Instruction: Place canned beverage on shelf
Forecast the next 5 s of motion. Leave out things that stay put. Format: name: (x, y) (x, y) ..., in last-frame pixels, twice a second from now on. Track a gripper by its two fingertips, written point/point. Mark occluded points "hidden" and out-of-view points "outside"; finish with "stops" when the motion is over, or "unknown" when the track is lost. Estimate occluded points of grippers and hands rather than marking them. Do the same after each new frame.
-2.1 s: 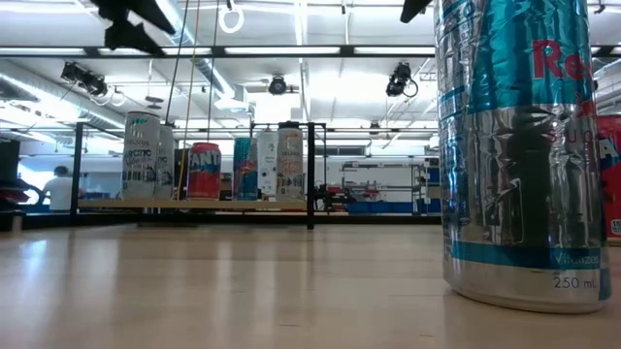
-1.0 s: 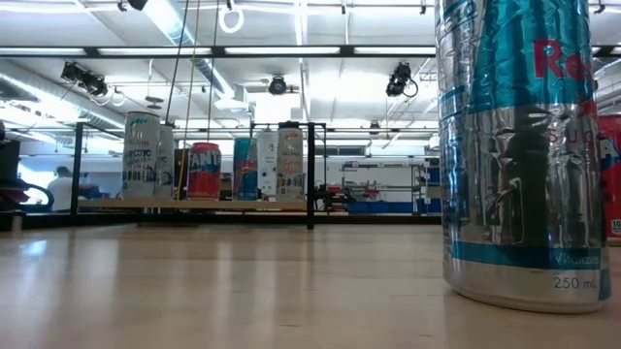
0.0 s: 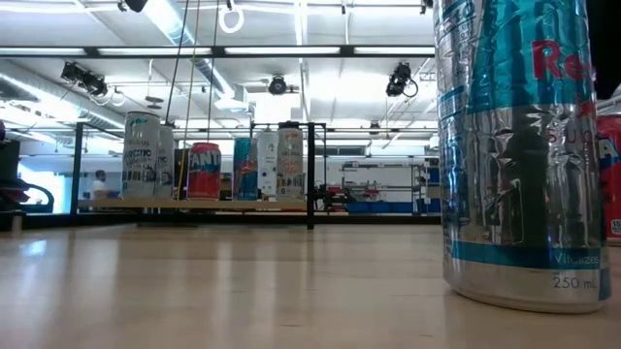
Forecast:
red Fanta can: (615, 180) (618, 179) hidden hidden (354, 85) (299, 57) (273, 73) (275, 111) (277, 149) (278, 163) (280, 164)
robot's left gripper: outside outside outside (182, 0)/outside (194, 22)/outside (194, 26)/outside (193, 31)/(190, 4) stops
robot's right gripper: (563, 111)/(608, 99) (577, 149)/outside (578, 163)/(617, 146) (514, 124)/(538, 118) (353, 65)/(368, 73) (303, 37)/(317, 46) (278, 55)/(290, 65) (274, 98)/(280, 101) (281, 135)/(285, 136) (277, 147)/(279, 146) (280, 149)/(281, 145)

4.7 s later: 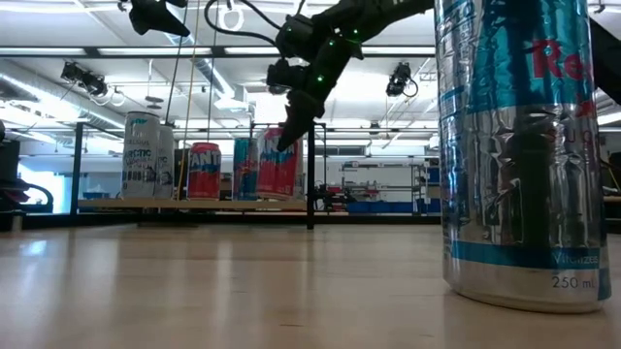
robot's left gripper: (190, 35)/(187, 8) (190, 35)/(187, 8) (187, 38)/(184, 11) (187, 37)/(184, 10) (229, 41)/(233, 17) (269, 71)/(277, 55) (287, 114)/(297, 100) (281, 134)/(292, 123) (281, 140)/(293, 130) (282, 137)/(293, 128) (290, 121)/(300, 109)
robot's right gripper: (279, 147)/(280, 144) (281, 150)/(281, 145) (281, 149)/(281, 142) (275, 111)/(286, 111) (291, 51)/(303, 63) outside/(327, 13) (333, 1)/(343, 23) stops

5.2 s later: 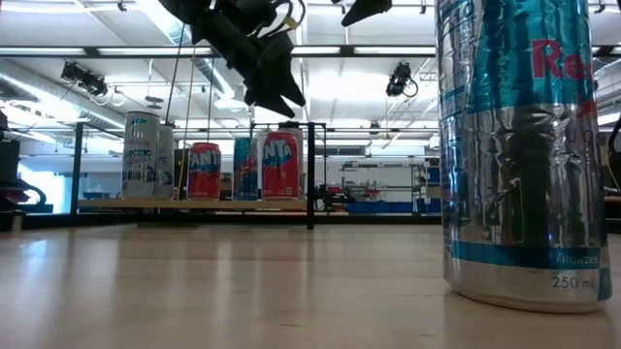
red Fanta can: (281, 166) (281, 166) (281, 166) (281, 166) (280, 166) (280, 166) (280, 166) (277, 165) (262, 164) (244, 164) (221, 165)
robot's left gripper: (293, 115)/(304, 103) (294, 114)/(305, 102) (294, 114)/(305, 101) (294, 114)/(307, 98) (286, 121)/(296, 108) (278, 128)/(288, 120) (280, 144)/(291, 138) (276, 148)/(285, 142) (256, 146)/(265, 140) (240, 149)/(249, 145) (220, 151)/(230, 148)
robot's right gripper: (332, 3)/(342, 26) outside/(323, 5) outside outside outside outside outside outside outside outside outside

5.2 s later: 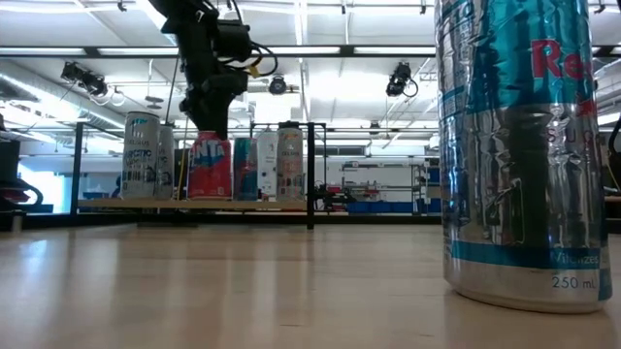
red Fanta can: (211, 165) (202, 165) (194, 166) stops
robot's left gripper: (209, 150)/(219, 147) (195, 147)/(207, 145) (192, 145)/(204, 144) (191, 150)/(204, 149) (190, 146)/(203, 145) (187, 147)/(203, 145) (193, 134)/(209, 130) (200, 96)/(213, 85) (202, 74)/(210, 57) (202, 68)/(205, 48) (202, 68)/(205, 48)
robot's right gripper: outside outside outside outside outside outside outside outside/(337, 10) outside outside/(405, 3) outside/(461, 30)

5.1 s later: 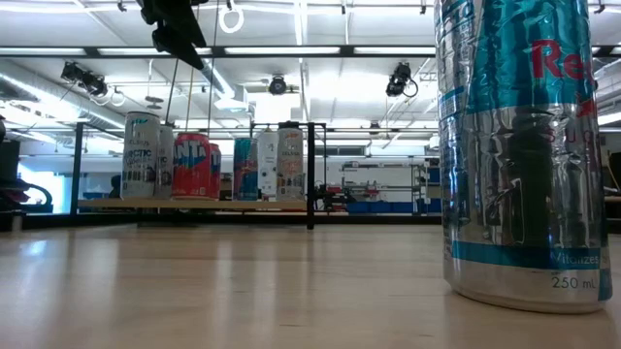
blue and silver Red Bull can: (519, 136) (519, 136) (519, 136) (510, 137) (436, 113) (346, 83) (256, 53) (252, 89) (247, 124) (245, 148) (245, 153)
robot's left gripper: (202, 68)/(205, 48) (202, 68)/(205, 49) (202, 68)/(205, 49) (203, 68)/(205, 49) (203, 68)/(205, 49) (214, 62)/(220, 45) (211, 65)/(222, 57) stops
robot's right gripper: outside/(464, 27) outside/(450, 44) outside/(461, 80) outside/(447, 79) outside/(390, 72) (260, 39)/(265, 61) (258, 27)/(268, 38) (251, 55)/(261, 68) (238, 102)/(250, 110) (239, 124)/(250, 134) (235, 127)/(246, 137)

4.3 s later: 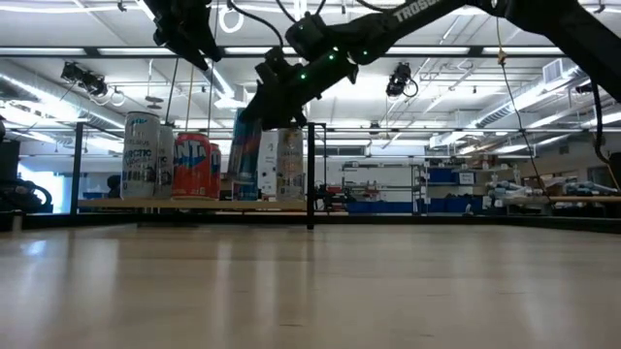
blue and silver Red Bull can: (244, 145) (245, 151) (245, 156) (245, 160) (245, 160) (245, 161) (245, 161) (244, 161) (243, 161) (239, 161) (234, 161)
robot's left gripper: (207, 69)/(220, 62) (208, 69)/(220, 61) (208, 69)/(220, 62) (208, 69)/(220, 62) (207, 70)/(220, 62) (205, 71)/(217, 64) (205, 71)/(217, 64) (205, 71)/(217, 64) (205, 71)/(217, 64) (205, 71)/(217, 64) (196, 91)/(206, 84)
robot's right gripper: (241, 119)/(252, 129) (237, 128)/(247, 137) (232, 125)/(245, 136) (231, 124)/(244, 133) (243, 96)/(254, 106) (264, 116)/(269, 122) (260, 129)/(265, 132) (255, 130)/(261, 134) (249, 128)/(255, 132) (244, 136)/(250, 141) (248, 81)/(253, 87)

